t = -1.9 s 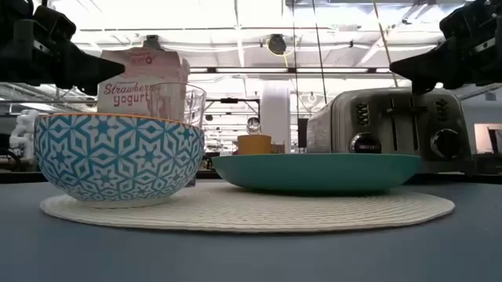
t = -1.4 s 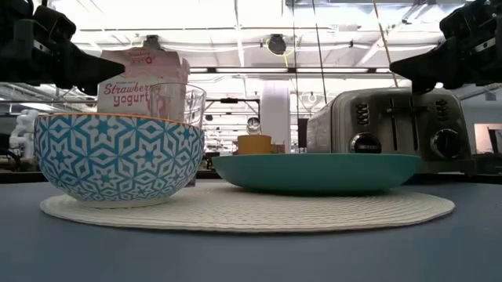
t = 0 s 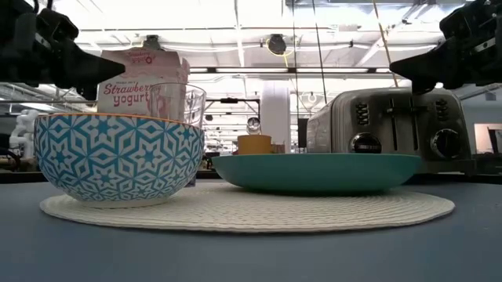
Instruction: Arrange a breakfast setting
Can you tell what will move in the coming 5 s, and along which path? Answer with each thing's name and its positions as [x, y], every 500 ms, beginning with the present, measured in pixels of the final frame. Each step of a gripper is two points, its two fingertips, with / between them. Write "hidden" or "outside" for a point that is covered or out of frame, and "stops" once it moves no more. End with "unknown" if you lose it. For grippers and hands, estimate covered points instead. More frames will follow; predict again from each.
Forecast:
robot's left gripper: [124, 70]/[124, 70] [130, 80]/[128, 68] [130, 70]/[127, 51] [122, 19]/outside outside [148, 15]/[158, 13] [163, 44]/[170, 44] [159, 69]/[165, 69] [157, 82]/[162, 83] [156, 83]/[158, 83] [156, 83]/[157, 83]
robot's right gripper: [387, 86]/[386, 86] [387, 86]/[386, 86] [387, 86]/[386, 86] [386, 76]/[386, 76] [386, 66]/[386, 67] stops

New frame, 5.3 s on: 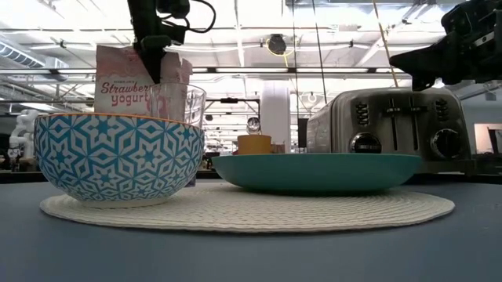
pink strawberry yogurt cereal box: [139, 113] [144, 96] [156, 66] [163, 47] [163, 47] [163, 47] [170, 44] [192, 31] [223, 13] [252, 3] [268, 2]
robot's left gripper: [156, 83]/[157, 83] [159, 66]/[159, 66] [165, 31]/[165, 31] [168, 13]/[168, 13] [168, 13]/[168, 13] [169, 13]/[169, 13] [175, 8]/[175, 8] outside outside outside outside
robot's right gripper: [386, 65]/[386, 65] [386, 65]/[386, 65] [387, 64]/[385, 65] [400, 44]/[393, 49] [396, 46]/[389, 52] [386, 50]/[379, 64] [383, 46]/[377, 67] [382, 34]/[376, 57] [372, 42]/[371, 60] [370, 24]/[364, 46] [369, 12]/[358, 36]

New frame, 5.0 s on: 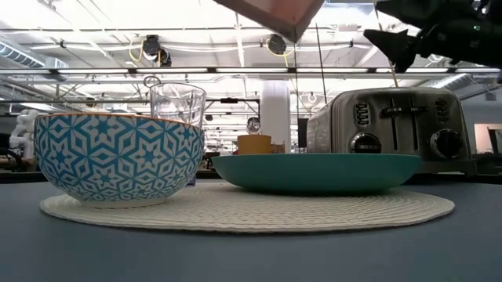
pink strawberry yogurt cereal box: [268, 2] [278, 5] [276, 5] [282, 4] [288, 2] [292, 2] [291, 2] [290, 2] [287, 2] stops
robot's right gripper: [369, 12]/[358, 36] [350, 4]/[341, 28] [338, 4]/[328, 28] [336, 6]/[327, 30] [337, 1]/[328, 26] outside/[327, 11] outside/[327, 14] outside/[328, 11] stops

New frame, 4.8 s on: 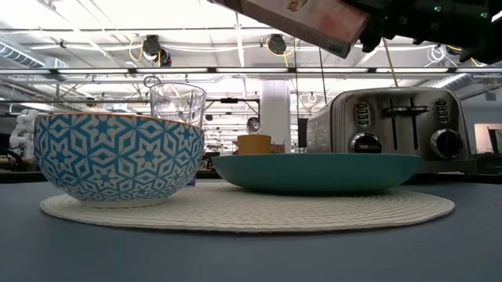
pink strawberry yogurt cereal box: [283, 2] [284, 2] [314, 2] [315, 4] [301, 17] [294, 27] [289, 34] [289, 38] [282, 41] stops
robot's left gripper: outside outside outside [122, 17]/[115, 6] [123, 13]/[116, 1] stops
robot's right gripper: outside/[327, 12] outside/[328, 10] outside/[333, 1] outside/[354, 10] [395, 18]/[363, 47] [391, 44]/[363, 68] [385, 38]/[357, 63] [386, 43]/[358, 66] [383, 35]/[355, 58] [376, 32]/[350, 53] [373, 22]/[347, 45]

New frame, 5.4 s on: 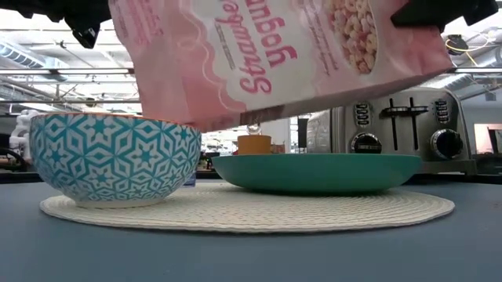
pink strawberry yogurt cereal box: [279, 38] [275, 36] [272, 34] [273, 37] [270, 33] [267, 13] [266, 18] [266, 23] [269, 29] [270, 31] [264, 20]
robot's right gripper: [378, 26]/[351, 48] [374, 19]/[348, 42] [373, 25]/[347, 47] [373, 25]/[347, 47] [371, 22]/[346, 45] [368, 3]/[342, 27] [369, 10]/[343, 34] [369, 11]/[343, 34] [372, 17]/[346, 41] [370, 14]/[344, 37] [368, 11]/[342, 34]

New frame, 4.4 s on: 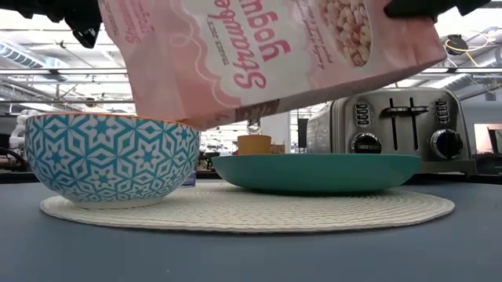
pink strawberry yogurt cereal box: [271, 34] [265, 23] [268, 29] [265, 24] [266, 24] [268, 26] [267, 22] [271, 29] [268, 17] [272, 26] [274, 30]
robot's right gripper: [372, 17]/[346, 40] [368, 9]/[342, 33] [370, 14]/[344, 37] [367, 9]/[342, 33] [370, 14]/[344, 37] [369, 12]/[343, 35] [367, 8]/[341, 31] [371, 11]/[344, 34] [368, 1]/[342, 25] [370, 5]/[344, 28] outside/[340, 21]

